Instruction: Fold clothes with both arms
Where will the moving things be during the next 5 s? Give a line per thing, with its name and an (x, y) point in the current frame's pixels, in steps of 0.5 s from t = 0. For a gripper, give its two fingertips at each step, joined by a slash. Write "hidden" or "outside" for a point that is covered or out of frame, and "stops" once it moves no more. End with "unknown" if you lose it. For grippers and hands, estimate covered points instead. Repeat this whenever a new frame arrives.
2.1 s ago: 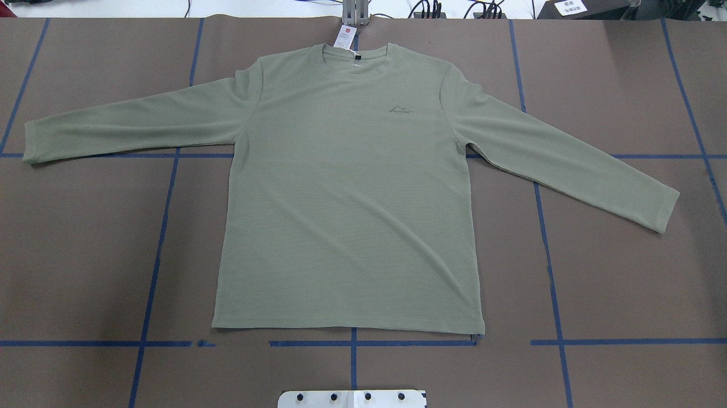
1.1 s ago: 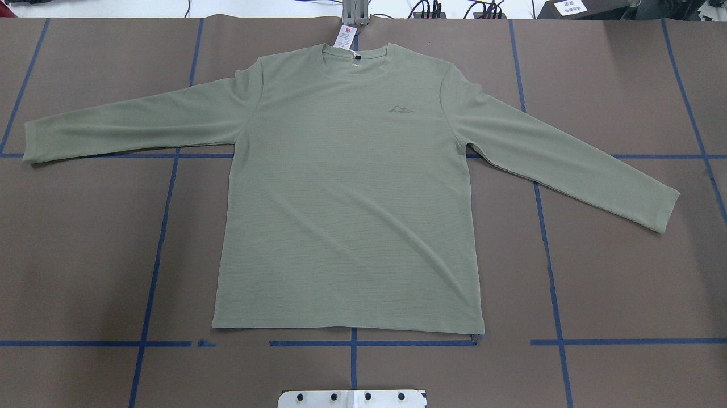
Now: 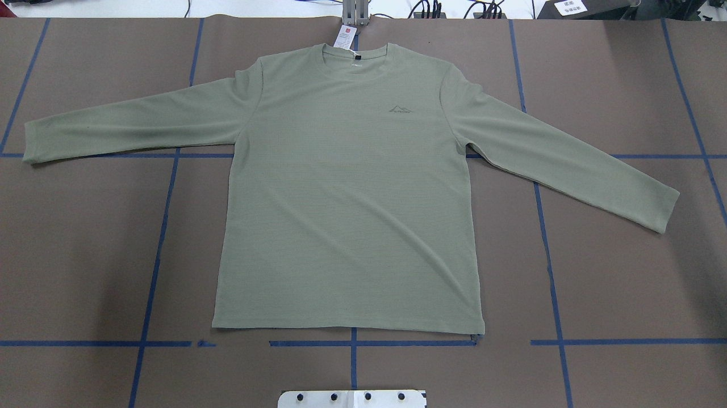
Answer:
green long-sleeve shirt: (352, 185) (352, 185) (352, 185) (352, 185) (352, 185) (352, 185) (352, 185) (352, 185) (352, 184) (350, 182) (338, 180)
robot's right gripper: outside (722, 136)/outside (650, 159)/(682, 166) (653, 175)/(679, 181) (658, 181)/(685, 186) (659, 185)/(684, 190) (656, 187)/(681, 191) (665, 188)/(666, 188) (662, 165)/(663, 166) (646, 112)/(648, 112) (577, 37)/(579, 38)

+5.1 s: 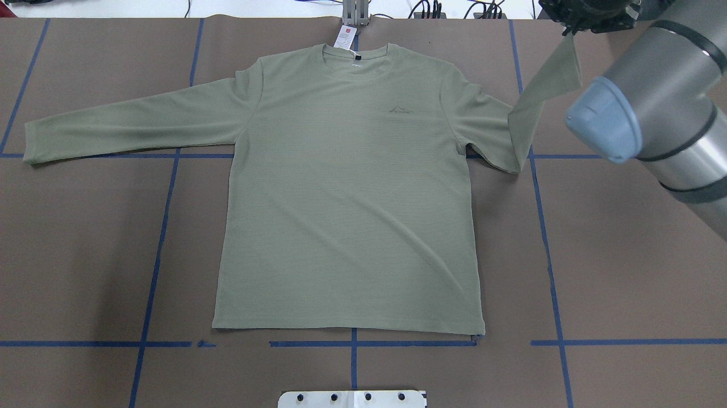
green long-sleeve shirt: (336, 180) (320, 183) stops
robot's left gripper: outside outside outside outside outside outside outside outside outside/(5, 146) outside/(18, 173) (10, 166)/(37, 184)
robot's right gripper: (563, 29)/(565, 30) outside (328, 28)/(329, 29) (281, 48)/(283, 49) (262, 63)/(269, 66) (245, 45)/(282, 61) outside/(346, 5) outside outside outside outside

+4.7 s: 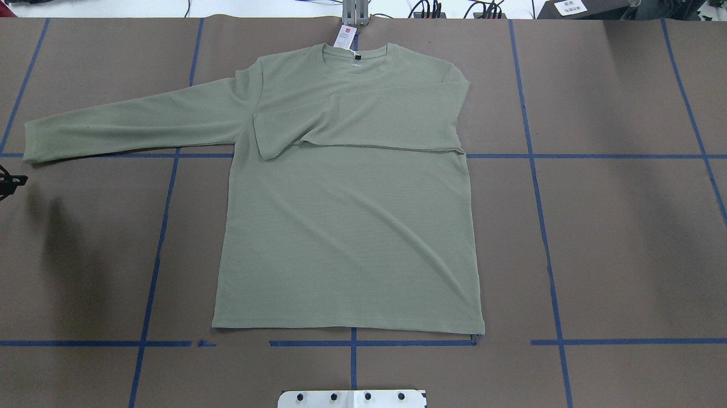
green long-sleeve shirt: (315, 186) (315, 186) (315, 186) (315, 186) (315, 186) (315, 186) (315, 186) (316, 186) (324, 186) (336, 189) (348, 191)
robot's left gripper: outside/(25, 180) (17, 163)/(43, 181) (28, 157)/(48, 175) (17, 152)/(37, 169) (21, 153)/(35, 164) (21, 154)/(34, 165) (25, 156)/(31, 162) (27, 134)/(27, 135) (54, 54)/(54, 55) (177, 16)/(177, 16) (343, 53)/(343, 53)

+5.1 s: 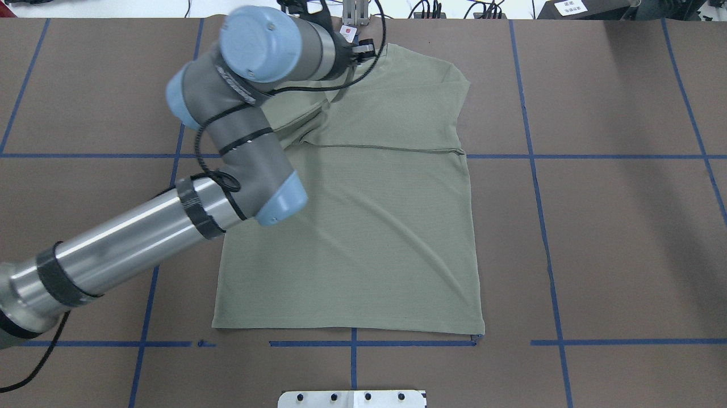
robot's left gripper: (358, 60)/(358, 60) (420, 120)/(421, 120) (443, 136)/(444, 136) (422, 134)/(448, 135) (316, 100)/(356, 109) (202, 83)/(240, 100) (119, 68)/(153, 91) (102, 67)/(135, 91) stops
robot's right gripper: outside outside outside outside (666, 77)/(708, 67) (505, 91)/(549, 86) (403, 118)/(443, 113) (371, 148)/(403, 141) (377, 158)/(400, 151) (381, 163)/(397, 158) (388, 155)/(389, 155)

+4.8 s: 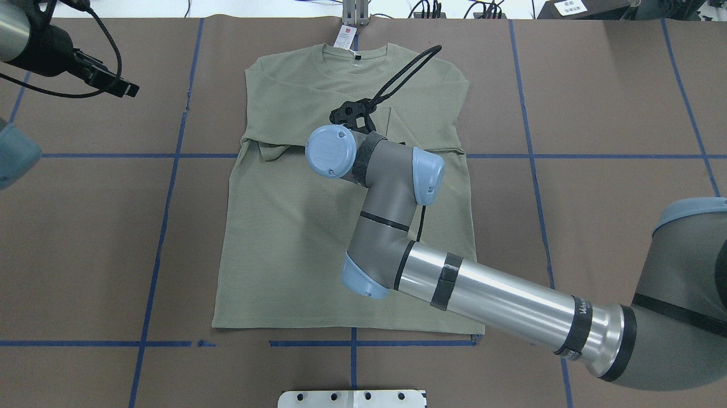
robot's left gripper: (102, 68)/(136, 91) (102, 68)/(136, 91) (104, 68)/(138, 89) (104, 67)/(139, 89) (114, 72)/(151, 88) (154, 142)/(196, 145) (201, 243)/(241, 234) (220, 301)/(248, 287) (213, 311)/(241, 297) (206, 314)/(234, 301) (210, 317)/(238, 305)
robot's right gripper: (387, 160)/(389, 159) (408, 136)/(408, 136) (451, 115)/(451, 115) (451, 112)/(456, 109) (422, 114)/(458, 110) (460, 157)/(503, 167) (484, 233)/(521, 255) (485, 256)/(519, 282) stops

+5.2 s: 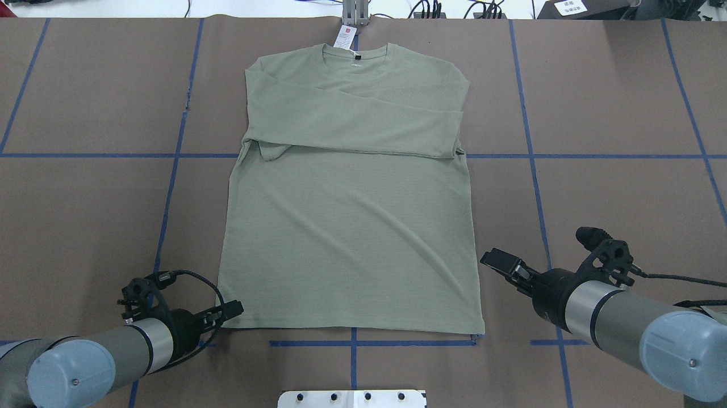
green long-sleeve shirt: (352, 193) (352, 193) (353, 193) (355, 192) (356, 192) (357, 192) (357, 192) (357, 209) (358, 233) (356, 252) (354, 227)
robot's left gripper: (214, 317)/(242, 305) (226, 315)/(239, 309) (238, 313)/(240, 312) (246, 311)/(248, 310) (249, 310)/(251, 309) (249, 310)/(251, 309) (249, 311)/(251, 310) (250, 310)/(252, 309) (240, 324)/(242, 323) (190, 345)/(193, 343) (226, 256)/(229, 256)
robot's right gripper: (484, 258)/(518, 283) (483, 259)/(517, 285) (481, 277)/(513, 300) (475, 304)/(508, 324) (457, 310)/(489, 329) (460, 311)/(491, 328) (462, 313)/(483, 324) (472, 313)/(473, 314) (498, 315)/(500, 316) (529, 323)/(531, 324) (481, 241)/(483, 242)

